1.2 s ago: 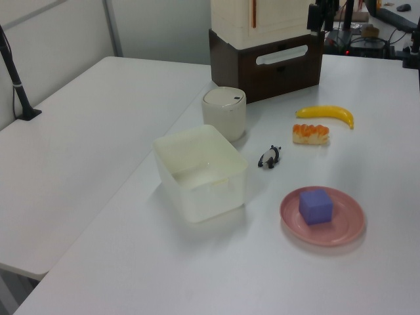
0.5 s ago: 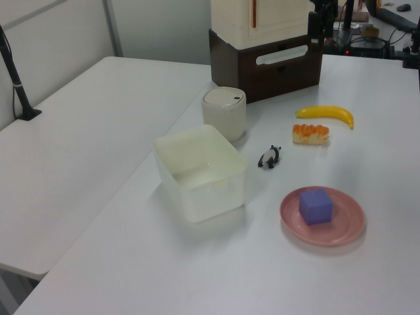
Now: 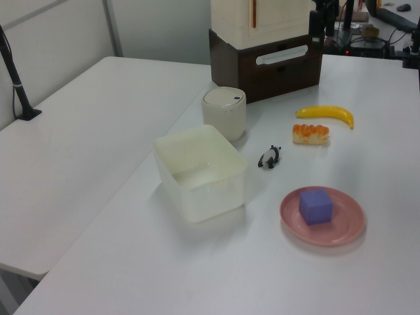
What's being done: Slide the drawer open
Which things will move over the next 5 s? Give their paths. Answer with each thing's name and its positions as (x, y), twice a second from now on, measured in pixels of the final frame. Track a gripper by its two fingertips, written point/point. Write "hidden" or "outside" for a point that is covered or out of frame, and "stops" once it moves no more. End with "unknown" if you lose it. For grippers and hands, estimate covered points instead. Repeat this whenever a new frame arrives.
gripper: (329, 35)/(318, 48) (331, 34)/(319, 47) (330, 34)/(318, 46) (329, 34)/(318, 47) (315, 35)/(316, 48) (292, 44)/(297, 60) (283, 51)/(291, 68) (284, 54)/(293, 69) (283, 55)/(290, 67) (283, 57)/(289, 67) (285, 59)/(286, 62)

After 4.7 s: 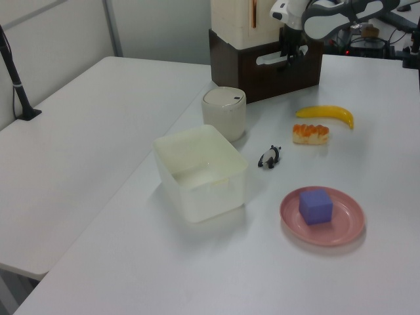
brown drawer with white handle: (281, 54) (282, 56) (282, 56) (286, 59) (289, 62) stops
gripper: (283, 57)/(288, 66) (285, 59)/(286, 62) (285, 59)/(286, 62) (292, 64)/(293, 66) (300, 71)/(302, 74) (301, 72)/(303, 75) (298, 65)/(305, 76) (297, 62)/(305, 74) (298, 63)/(306, 76) (295, 66)/(298, 82) (306, 59)/(299, 71)

